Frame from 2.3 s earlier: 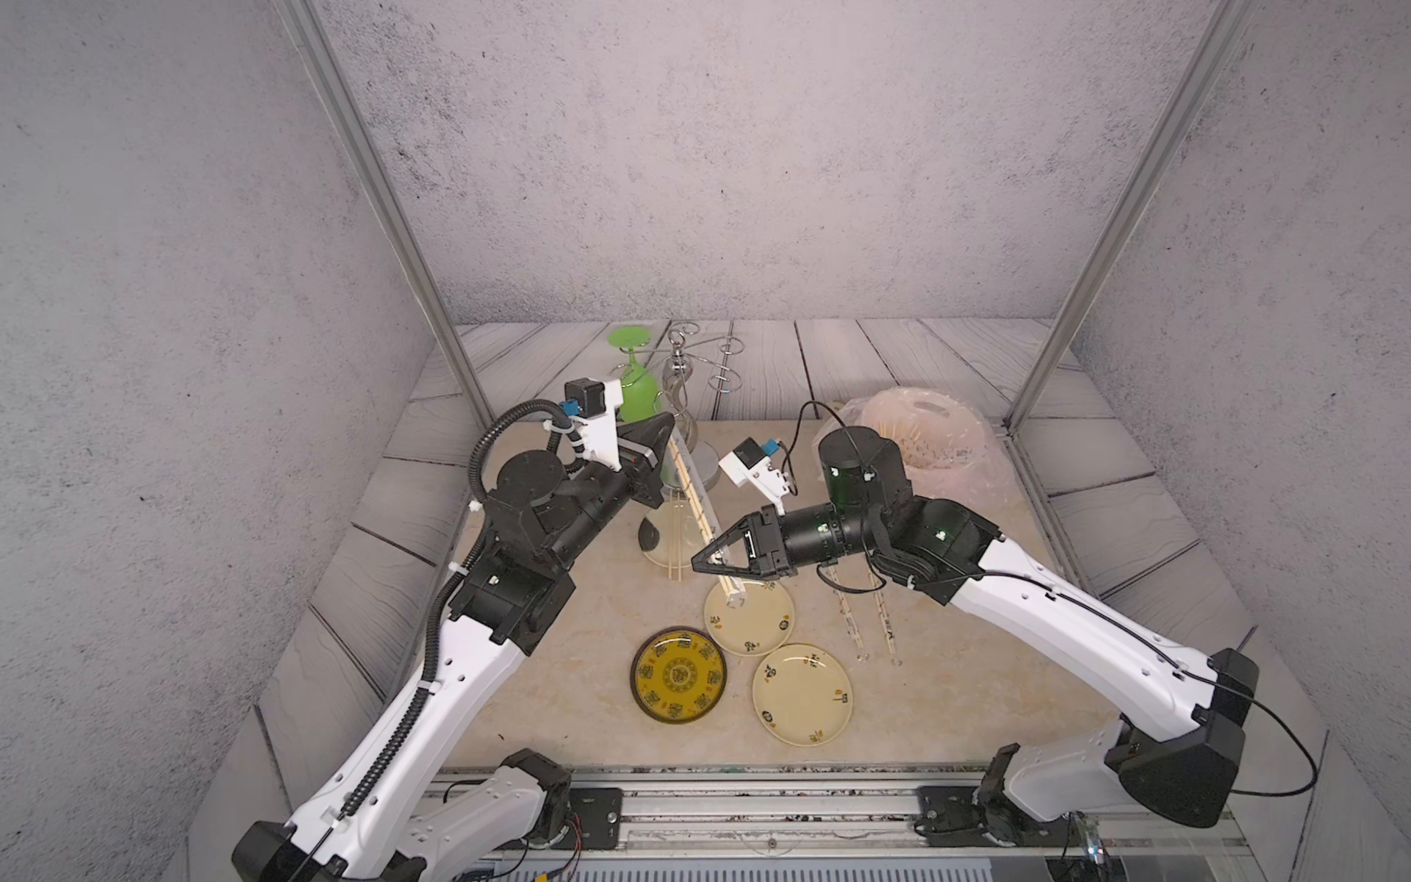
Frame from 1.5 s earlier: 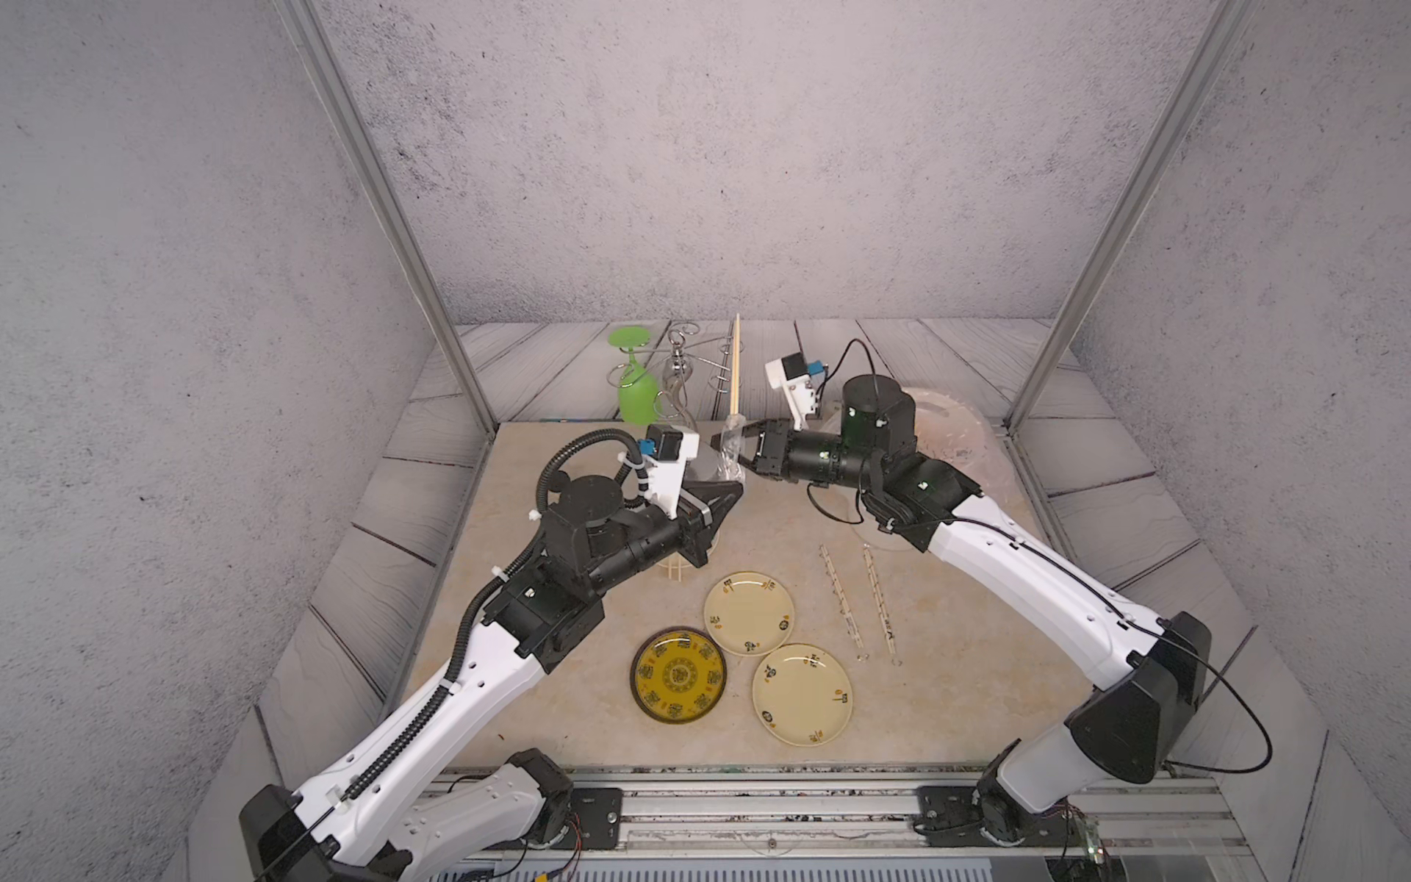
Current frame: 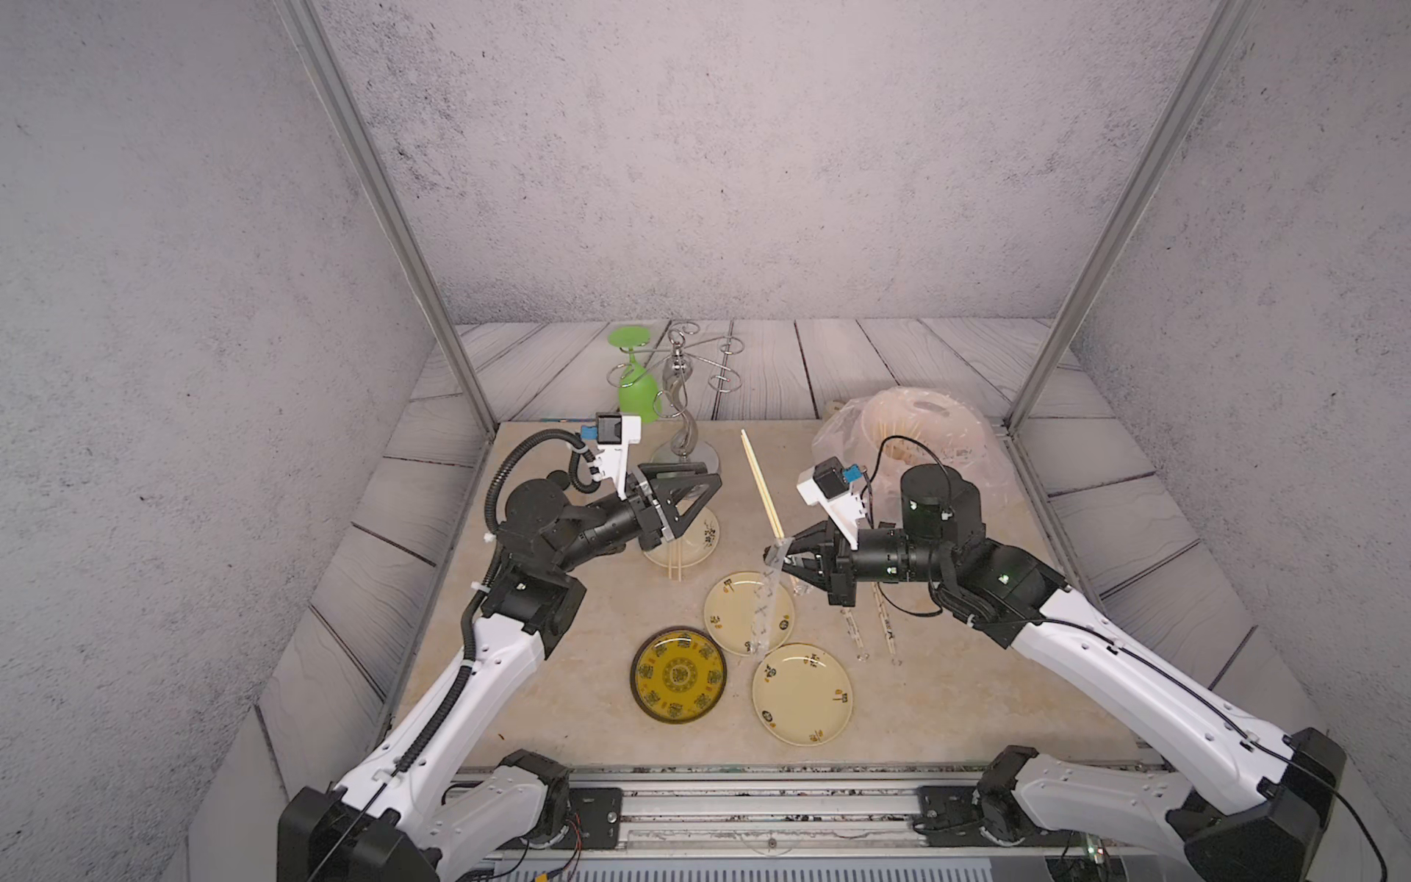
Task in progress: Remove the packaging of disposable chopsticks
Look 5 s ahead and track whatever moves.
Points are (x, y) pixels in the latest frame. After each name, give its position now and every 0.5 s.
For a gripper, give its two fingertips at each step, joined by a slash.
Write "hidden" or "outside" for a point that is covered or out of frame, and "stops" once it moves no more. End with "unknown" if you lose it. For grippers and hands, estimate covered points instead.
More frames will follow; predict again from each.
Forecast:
bare wooden chopsticks: (765, 494) (743, 496) (736, 501) (723, 514) (710, 502) (698, 490) (699, 490) (692, 492) (650, 499) stops
clear plastic wrapper: (767, 598) (761, 598) (765, 606) (758, 615) (757, 594) (756, 573) (761, 564) (765, 571) (919, 451) (948, 443) (942, 434)
robot's left gripper: (705, 467)/(718, 478) (713, 469)/(721, 484) (723, 481)/(730, 497) (736, 501)/(737, 503) (716, 483)/(717, 484) (707, 475)/(708, 477) (709, 476)/(710, 477) (701, 475)/(702, 477) (652, 477)/(654, 479) stops
robot's right gripper: (766, 557)/(766, 555) (747, 563)/(748, 561) (742, 570)/(742, 568) (731, 582)/(731, 580) (735, 599)/(738, 575) (754, 597)/(758, 577) (754, 581)/(756, 573) (770, 575)/(771, 574) (955, 457)/(957, 456) (1022, 402)/(1024, 402) (1009, 379)/(1010, 379)

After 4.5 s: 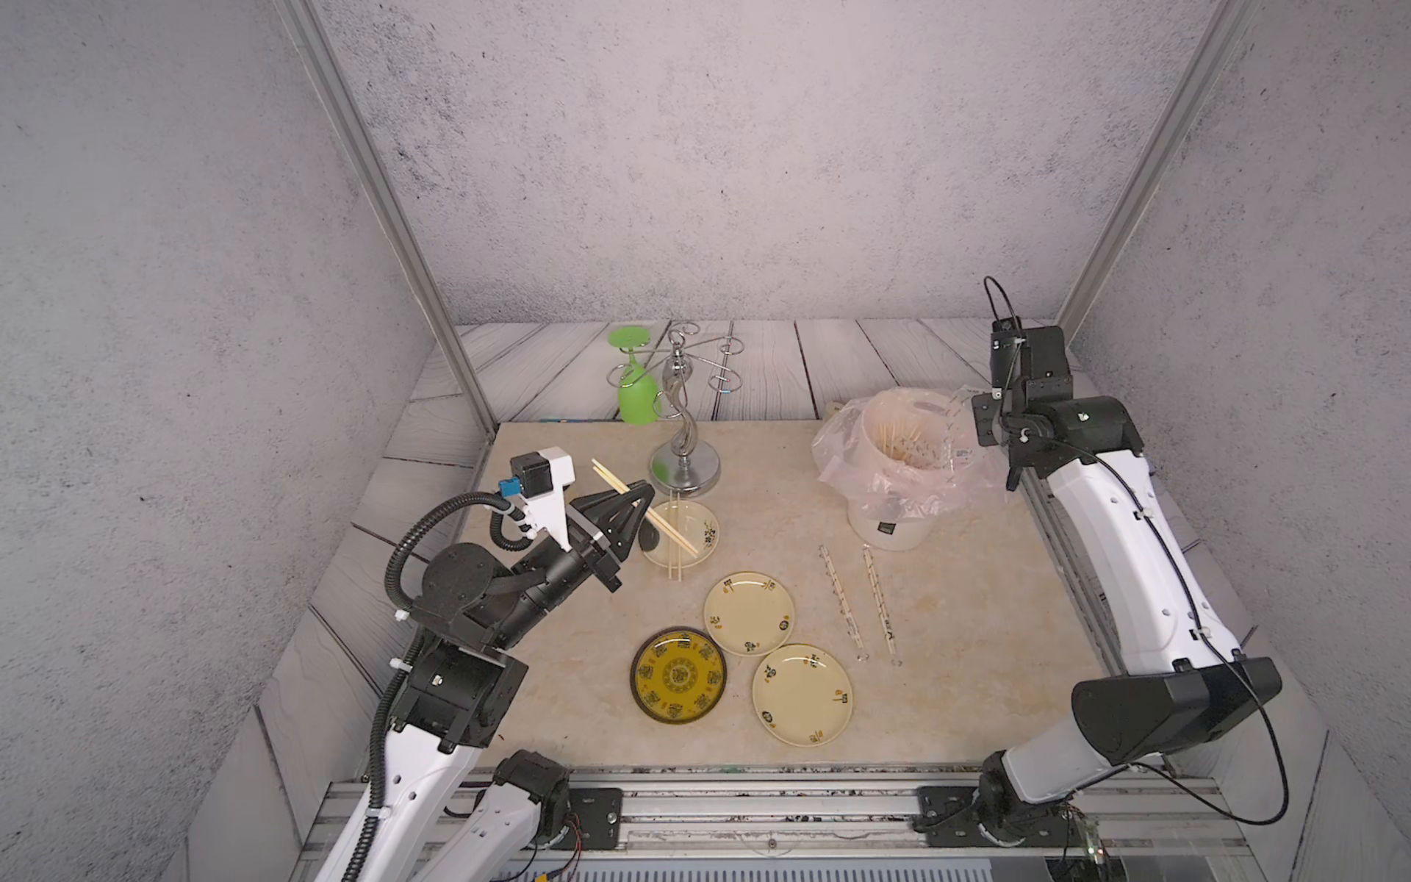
clear plastic wrapper: (948, 443) (944, 434) (928, 430) (919, 431) (914, 440) (915, 451) (917, 461) (919, 483) (905, 500) (905, 486) (911, 455)
robot's right gripper: (1020, 406)/(1022, 406) (1011, 379)/(1012, 379) (974, 421)/(988, 418) (951, 415)/(997, 408) (915, 441)/(962, 436) (902, 427)/(956, 440) (905, 426)/(956, 441) (927, 479)/(961, 485) (923, 490)/(949, 494) (918, 489)/(935, 491) (927, 447)/(939, 448)

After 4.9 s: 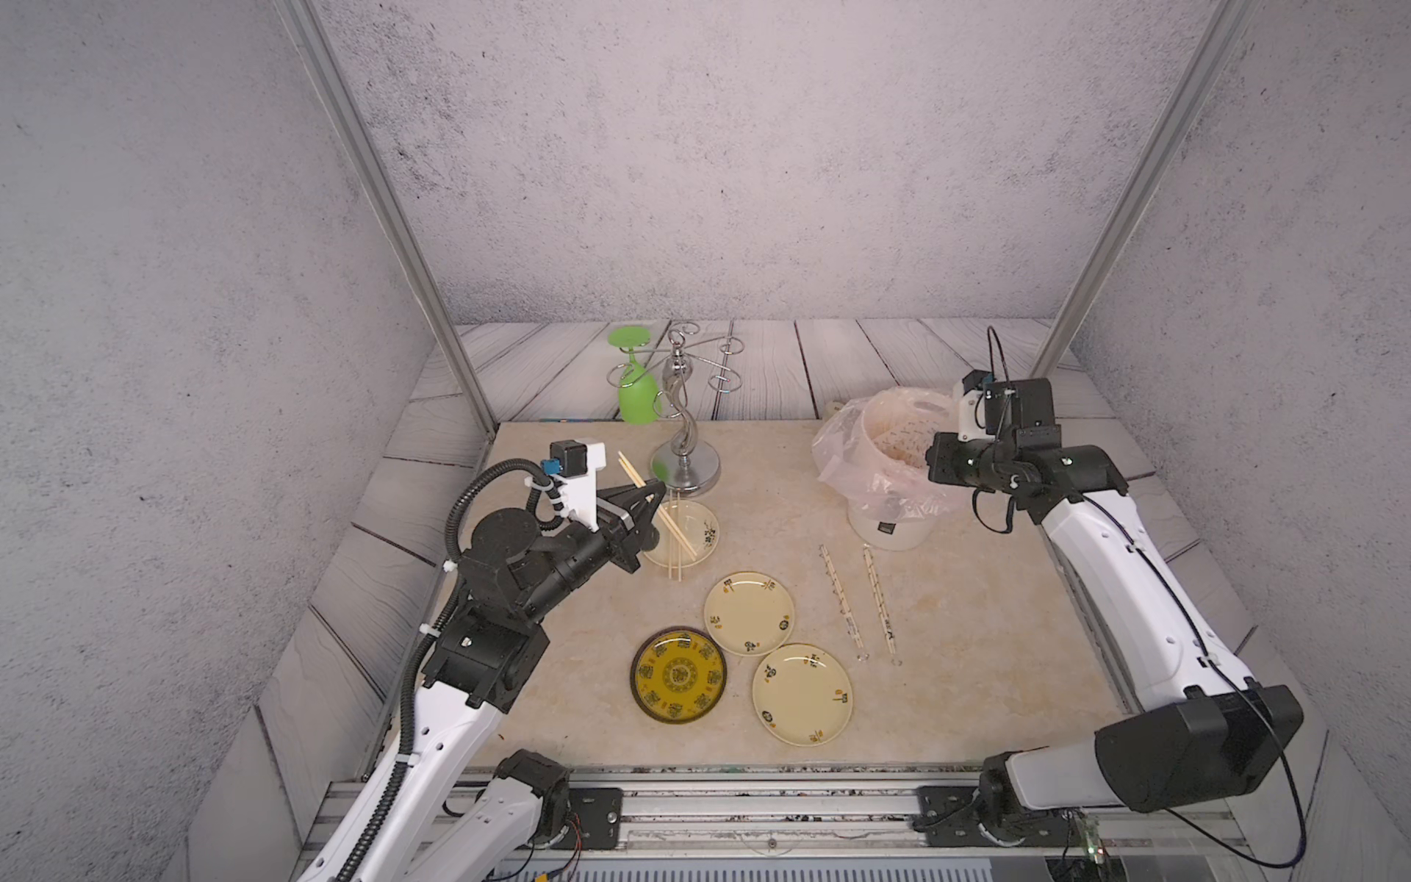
bare wooden chopsticks: (659, 505) (659, 505) (660, 508) (669, 512) (702, 525) (709, 533) (712, 538) (714, 542) (710, 571) (711, 574) (726, 584)
robot's left gripper: (660, 484)/(663, 485) (660, 484)/(663, 485) (662, 486)/(664, 487) (669, 489)/(672, 490) (712, 502)/(713, 503) (723, 515)/(723, 517) (724, 517)/(725, 519) (725, 517)/(726, 518) (713, 497)/(726, 498) (667, 480)/(702, 479) (613, 472)/(662, 478)
robot's right gripper: (928, 455)/(939, 456) (913, 434)/(953, 437) (908, 417)/(966, 419) (848, 426)/(890, 418) (741, 555)/(750, 528) (711, 567)/(714, 553) (706, 560)/(707, 557) (704, 564)/(705, 562) (698, 576)/(698, 575) (697, 581)/(698, 581) (725, 594)/(726, 594)

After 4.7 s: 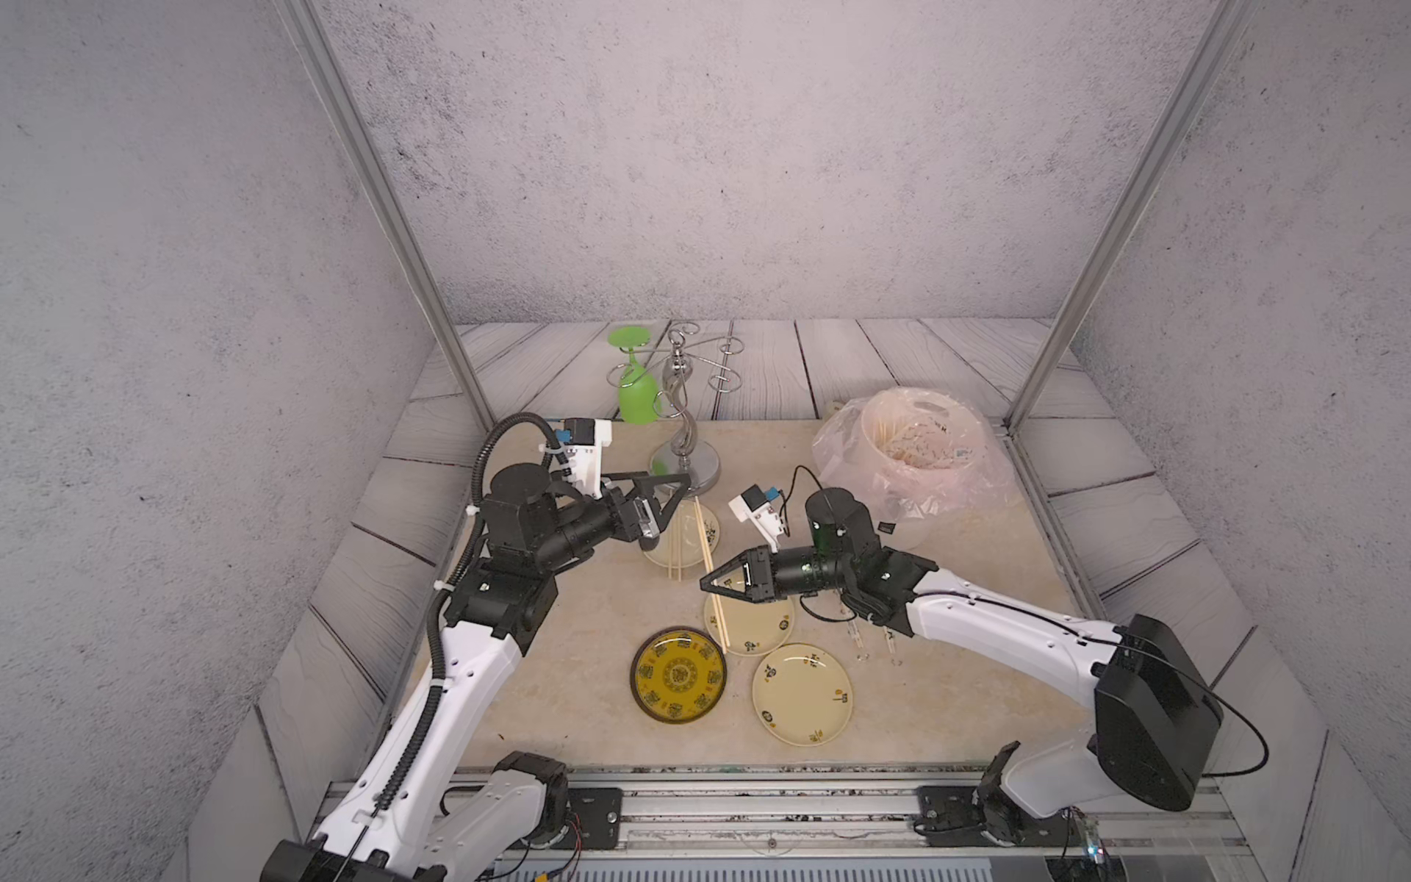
bare wooden chopsticks: (712, 576) (735, 589) (747, 602) (741, 609) stops
robot's left gripper: (649, 476)/(688, 479) (606, 473)/(657, 478) stops
robot's right gripper: (702, 584)/(703, 585) (739, 594)/(740, 594) (741, 615)/(743, 616) (734, 619)/(736, 620) (732, 623)/(734, 624) (731, 627)/(733, 628) (732, 631)/(736, 633) (729, 628)/(737, 633) (732, 626)/(748, 634) (739, 624)/(761, 633) (787, 611)/(804, 611)

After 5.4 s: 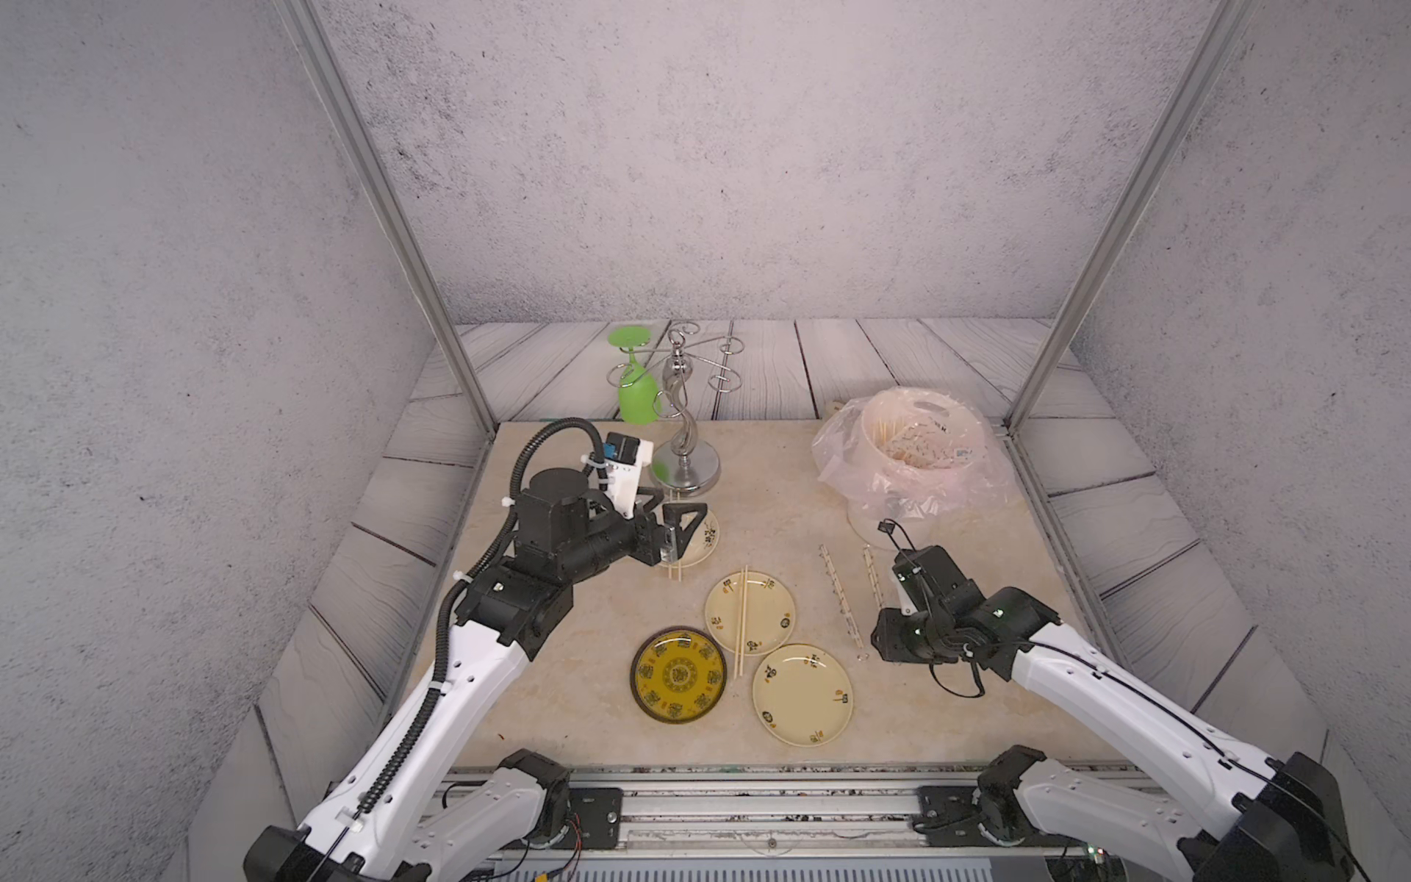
robot's left gripper: (665, 495)/(706, 510) (706, 526)/(743, 551) stops
robot's right gripper: (872, 640)/(895, 642) (861, 642)/(885, 642) (850, 638)/(871, 638) (852, 637)/(868, 636) (857, 634)/(864, 633) (859, 635)/(863, 635) (866, 636)/(867, 636) (859, 652)/(881, 651) (854, 657)/(883, 655) (860, 651)/(866, 651) (862, 651)/(867, 651)

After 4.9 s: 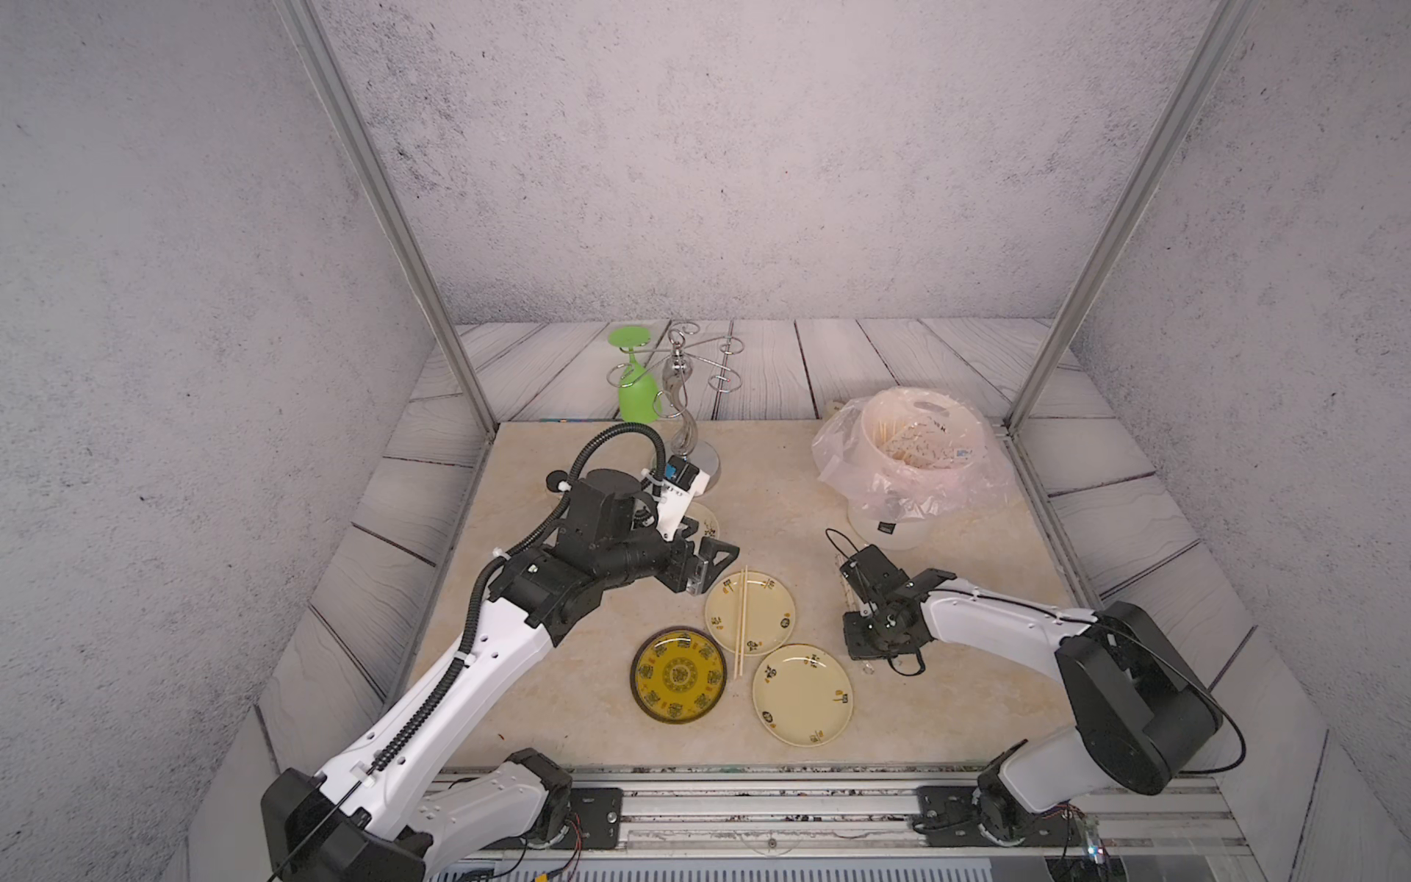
wrapped pair of chopsticks: (855, 617) (860, 604) (843, 613) (829, 631) (829, 631) (829, 631) (829, 631) (839, 626) (849, 616) (851, 608) (849, 604)
robot's left gripper: (700, 528)/(738, 553) (703, 524)/(741, 548) (727, 536)/(766, 539) (737, 520)/(776, 519) (716, 519)/(759, 523) (711, 524)/(755, 530) (708, 521)/(752, 530) (705, 518)/(750, 526) (722, 531)/(763, 532) (767, 590)/(802, 578) (807, 621)/(837, 595)
robot's right gripper: (860, 649)/(865, 648) (867, 644)/(872, 644) (854, 630)/(855, 630) (857, 628)/(867, 626) (869, 672)/(888, 671) (857, 688)/(876, 687) (857, 687)/(870, 686) (874, 685)/(875, 685) (872, 639)/(874, 639) (855, 609)/(856, 609) (850, 603)/(851, 603)

